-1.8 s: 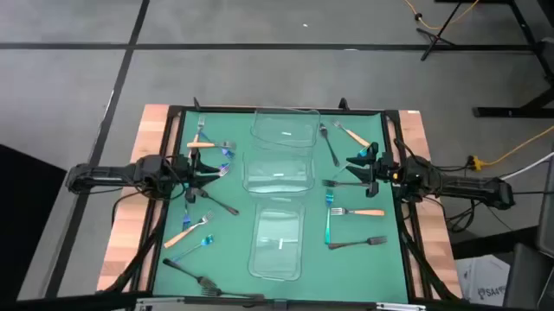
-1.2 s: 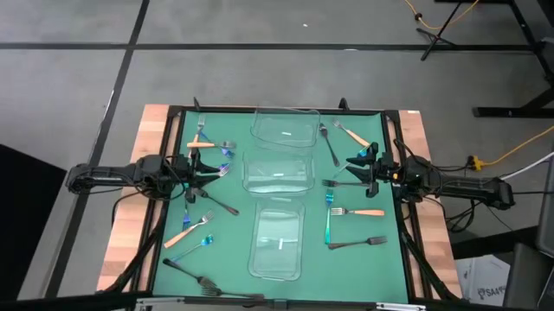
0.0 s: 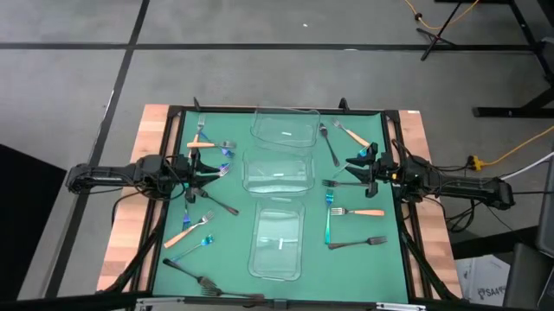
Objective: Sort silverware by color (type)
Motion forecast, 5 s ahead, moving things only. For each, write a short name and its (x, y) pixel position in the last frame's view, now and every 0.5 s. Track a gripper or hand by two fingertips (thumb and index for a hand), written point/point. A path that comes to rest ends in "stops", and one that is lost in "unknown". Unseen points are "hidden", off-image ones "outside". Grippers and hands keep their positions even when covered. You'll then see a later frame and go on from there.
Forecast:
robot's right gripper: (345, 167)/(346, 161) (345, 167)/(346, 161) (353, 157)/(354, 145) (351, 163)/(355, 151) (348, 177)/(351, 165) (347, 185)/(350, 174) (344, 188)/(346, 177) (344, 189)/(345, 180) (345, 188)/(345, 185) (345, 187)/(345, 187) (353, 185)/(353, 185)

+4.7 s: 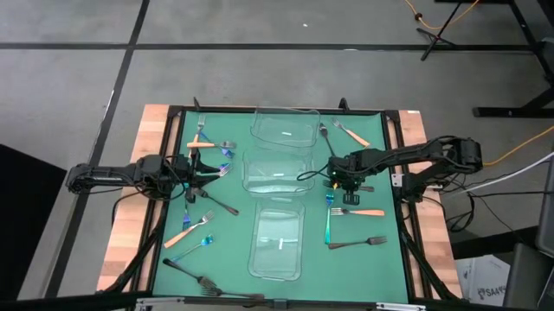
dark metal fork: (348, 187) (342, 176) (337, 165) (311, 160) (288, 166) (281, 172) (282, 176) (282, 179) stops
robot's right gripper: (346, 187)/(346, 187) (355, 181)/(355, 181) (338, 166)/(338, 166) (300, 157)/(300, 157) (285, 168)/(285, 168) (279, 175)/(279, 175) (280, 179)/(280, 179) (280, 179)/(280, 179) (280, 181)/(280, 177) (280, 177)/(279, 173) (292, 170)/(291, 165)

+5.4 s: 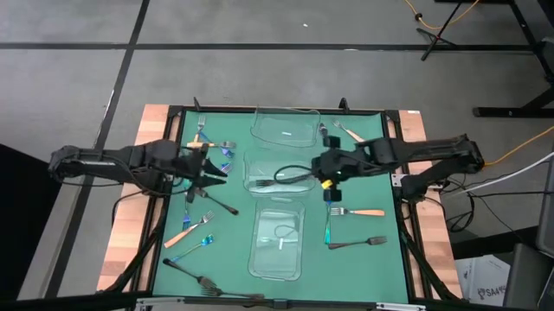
dark metal fork: (216, 200) (216, 200) (216, 200) (216, 200) (216, 200) (215, 200) (215, 199) (215, 200) (214, 206) (226, 209) (249, 196)
robot's left gripper: (227, 178)/(226, 183) (219, 190)/(218, 194) (217, 196)/(216, 201) (215, 197)/(215, 202) (214, 196)/(214, 201) (214, 196)/(214, 201) (214, 198)/(214, 199) (214, 201)/(214, 201) (211, 206)/(211, 206) (223, 213)/(223, 214) (248, 198)/(248, 199)
robot's right gripper: (314, 173)/(314, 167) (327, 176)/(328, 170) stops

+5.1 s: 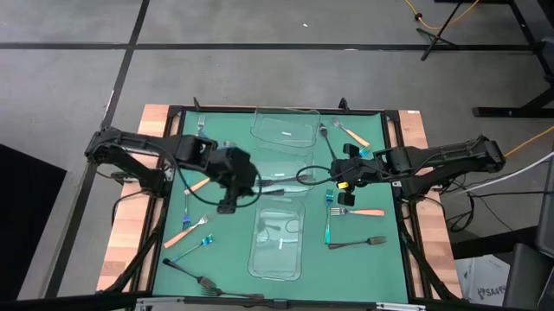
dark metal fork: (254, 193) (276, 173) (284, 169) (284, 173) (283, 175) (282, 175) stops
robot's left gripper: (255, 193)/(255, 193) (277, 170)/(277, 170) (284, 169)/(284, 170) (283, 173)/(283, 173) (281, 176)/(281, 177) (280, 177)/(280, 177) (279, 175)/(279, 177) (280, 174)/(279, 178) (282, 174)/(281, 179) (280, 167)/(280, 172) (259, 167)/(259, 172)
robot's right gripper: (328, 179)/(329, 174) (329, 181)/(329, 176) (329, 183)/(329, 178) (329, 183)/(329, 178) (329, 183)/(329, 177) (329, 183)/(329, 177) (329, 183)/(329, 178) (329, 183)/(329, 178) (329, 182)/(329, 177) (327, 163)/(331, 152) (339, 128)/(345, 121)

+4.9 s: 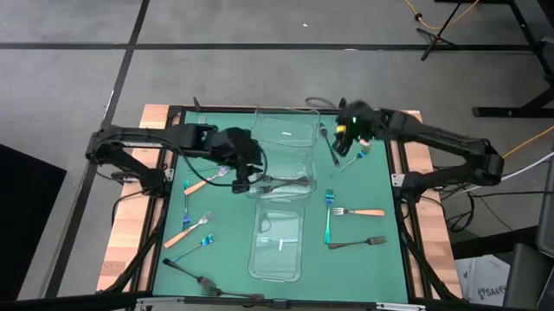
wooden-handled fork: (351, 134) (351, 134) (351, 134) (351, 134) (351, 134) (351, 134) (351, 131) (346, 115) (342, 100) (317, 97) (284, 105)
robot's left gripper: (262, 166)/(262, 171) (258, 165)/(258, 171) (258, 164)/(259, 170) (258, 164)/(259, 170) (258, 164)/(259, 170) (258, 164)/(259, 170) (258, 164)/(259, 170) (258, 164)/(259, 170) (258, 164)/(259, 170) (258, 170)/(258, 176) (257, 179)/(257, 185)
robot's right gripper: (335, 133)/(342, 126) (347, 123)/(353, 117) (345, 129)/(350, 123) (342, 130)/(348, 124) (343, 131)/(346, 128) (344, 130)/(344, 130) (345, 129)/(345, 129) (345, 118)/(345, 118) (341, 96)/(342, 96) (306, 87)/(306, 87) (275, 108)/(275, 108)

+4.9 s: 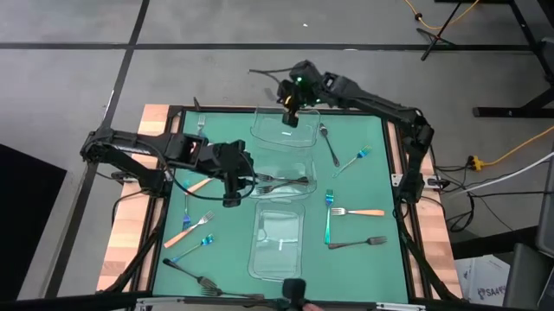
wooden-handled fork: (286, 101) (277, 119) (277, 129) (286, 136) (291, 139) (292, 139) (291, 140) (290, 141) stops
human hand: (304, 309)/(306, 306) (293, 309)/(294, 304) (293, 309)/(294, 304) (301, 309)/(305, 308) (303, 309)/(307, 306) (303, 309)/(307, 305) (302, 309)/(306, 304) outside outside outside outside
robot's left gripper: (257, 178)/(257, 184) (257, 181)/(257, 186) (257, 181)/(257, 186) (257, 181)/(257, 186) (257, 181)/(256, 186) (257, 181)/(256, 186) (257, 181)/(256, 186) (255, 181)/(255, 186) (251, 181)/(251, 187) (244, 180)/(244, 186) (237, 178)/(237, 184)
robot's right gripper: (278, 103)/(278, 103) (272, 119)/(272, 119) (274, 128)/(274, 128) (281, 134)/(281, 134) (285, 139)/(285, 139) (285, 137)/(285, 137) (284, 136)/(284, 136) (283, 138)/(284, 134) (282, 134)/(283, 130) (295, 125)/(295, 121) (314, 141)/(314, 136)

